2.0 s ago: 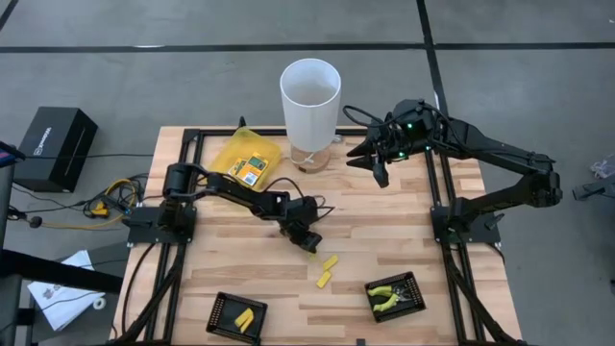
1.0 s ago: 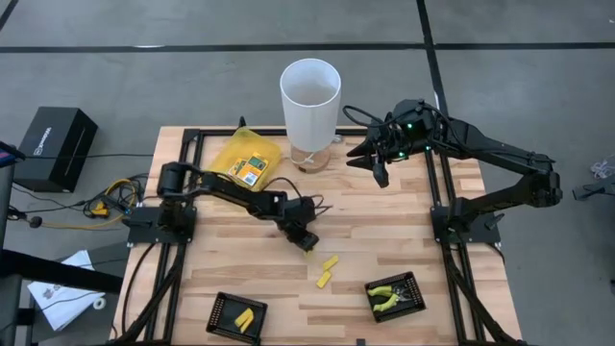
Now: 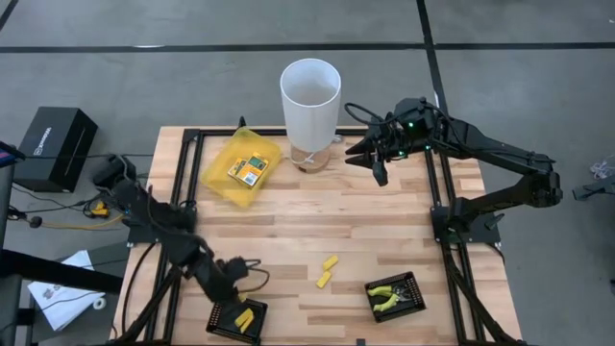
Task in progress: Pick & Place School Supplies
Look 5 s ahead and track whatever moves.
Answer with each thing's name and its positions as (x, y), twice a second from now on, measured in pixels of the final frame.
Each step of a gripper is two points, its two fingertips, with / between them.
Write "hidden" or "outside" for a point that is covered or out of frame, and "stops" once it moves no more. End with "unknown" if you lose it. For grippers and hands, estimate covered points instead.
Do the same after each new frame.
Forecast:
yellow eraser: (240, 298) (238, 309) stops
robot's left gripper: (238, 302)/(238, 304) (235, 310)/(237, 313) (238, 305)/(243, 311) (295, 231)/(297, 234) (322, 251)/(324, 253) (323, 257)/(325, 259) (329, 257)/(332, 260) (329, 260)/(331, 262) (342, 267)/(344, 269) (331, 255)/(333, 258) (331, 262)/(333, 265)

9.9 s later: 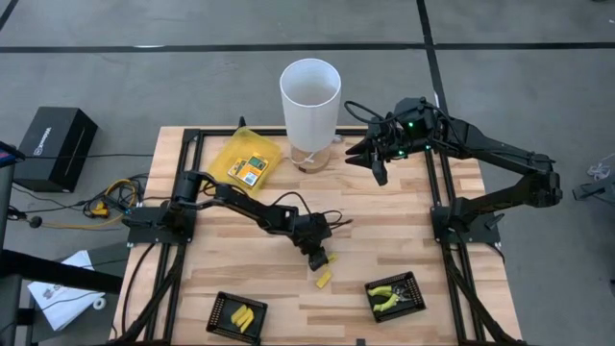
yellow eraser: (328, 259) (292, 265) (256, 270) (247, 293) (239, 316) (237, 320) stops
robot's left gripper: (321, 257)/(322, 258) (312, 247)/(312, 248) (254, 272)/(254, 273) (228, 314)/(228, 315) (229, 318)/(233, 324) (251, 285)/(255, 288) (315, 232)/(317, 234) (324, 271)/(327, 274) (321, 275)/(324, 278) (321, 280)/(324, 283) (328, 281)/(331, 284)

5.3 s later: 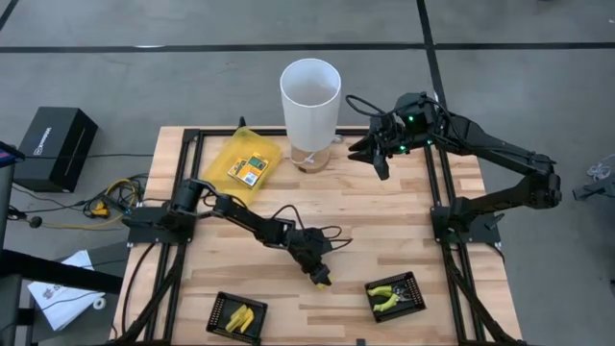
robot's left gripper: (325, 281)/(328, 285) (320, 278)/(323, 282) (320, 278)/(323, 281) (317, 275)/(320, 278) (317, 272)/(320, 275) (317, 269)/(319, 273) (318, 268)/(319, 271) (318, 267)/(320, 271) (317, 264)/(319, 267) (294, 224)/(297, 226) (272, 214)/(275, 215)
robot's right gripper: (348, 157)/(349, 151) (348, 157)/(349, 151) (349, 155)/(350, 148) (349, 155)/(350, 148) (349, 155)/(350, 148) (349, 155)/(350, 148) (349, 155)/(350, 148) (347, 154)/(348, 147) (332, 160)/(333, 154) (335, 169)/(335, 164) (339, 246)/(340, 242)

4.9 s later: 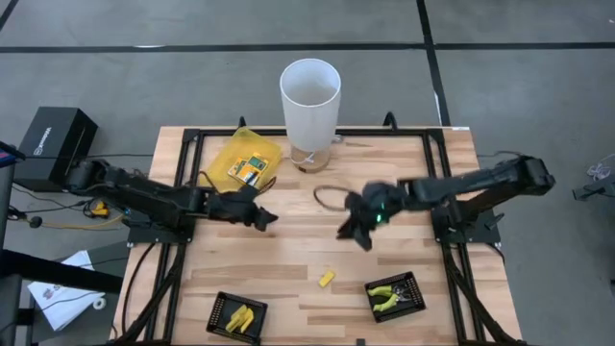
yellow eraser: (327, 278) (327, 278) (327, 278) (327, 278) (327, 278) (327, 278) (325, 276) (321, 270) (317, 265) stops
robot's left gripper: (275, 214)/(278, 216) (272, 220)/(273, 222) (277, 241)/(278, 245) (285, 218)/(287, 221) (276, 217)/(279, 220) (276, 215)/(279, 218) (275, 215)/(278, 218) (270, 219)/(273, 222) (274, 219)/(276, 222) (274, 214)/(277, 217) (282, 231)/(284, 235)
robot's right gripper: (337, 235)/(338, 230) (331, 258)/(335, 254) (327, 257)/(328, 246) (341, 275)/(336, 266) (336, 280)/(329, 272) (331, 280)/(324, 272) (331, 283)/(324, 275) (322, 274)/(318, 268) (311, 261)/(311, 261) (298, 241)/(298, 241) (323, 205)/(322, 195)

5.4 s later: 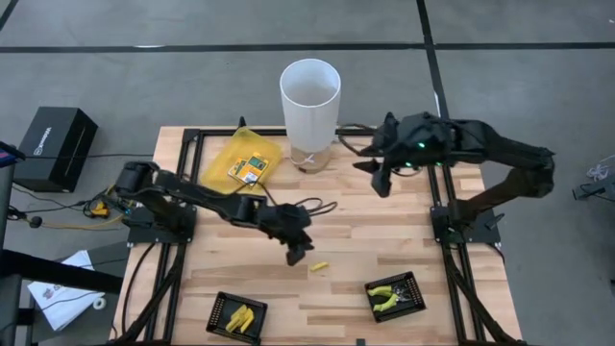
yellow eraser: (319, 266) (319, 266) (319, 266) (319, 266) (319, 265) (318, 261) (304, 260) (273, 290) (242, 321) (245, 324) (248, 327)
robot's left gripper: (312, 241)/(313, 247) (317, 258)/(320, 266) (316, 262)/(319, 270) (315, 263)/(319, 271) (318, 266)/(320, 270) (320, 267)/(320, 268) (308, 253)/(308, 254) (260, 279)/(260, 280) (241, 316)/(241, 318) (248, 314)/(249, 318) (256, 292)/(256, 296)
robot's right gripper: (353, 164)/(356, 154) (370, 176)/(372, 163) (371, 173)/(373, 160) (370, 168)/(373, 156) (370, 167)/(373, 155) (370, 159)/(373, 147) (365, 154)/(368, 142) (360, 150)/(364, 138) (360, 150)/(364, 138) (359, 153)/(363, 141) (354, 151)/(357, 140)

